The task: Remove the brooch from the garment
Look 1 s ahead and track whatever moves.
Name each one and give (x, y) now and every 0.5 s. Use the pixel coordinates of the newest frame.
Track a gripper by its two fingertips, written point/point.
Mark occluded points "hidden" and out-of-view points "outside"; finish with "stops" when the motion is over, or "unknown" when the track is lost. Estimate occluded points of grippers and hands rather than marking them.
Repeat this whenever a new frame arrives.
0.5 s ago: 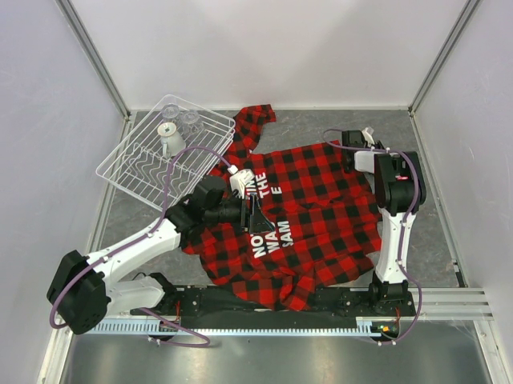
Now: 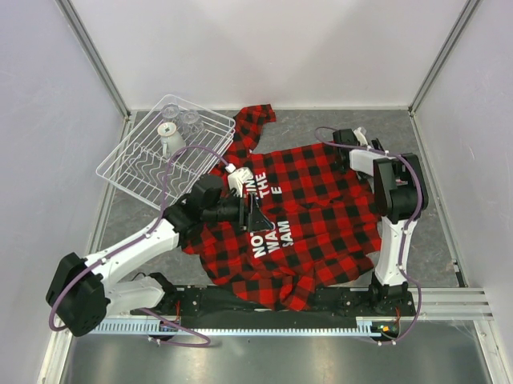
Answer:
robot's left gripper: (264, 223)/(272, 226) (259, 215)/(267, 219) (238, 198)/(245, 206)
robot's right gripper: (379, 174)/(395, 166) (323, 183)/(344, 180) (333, 170)/(359, 169)

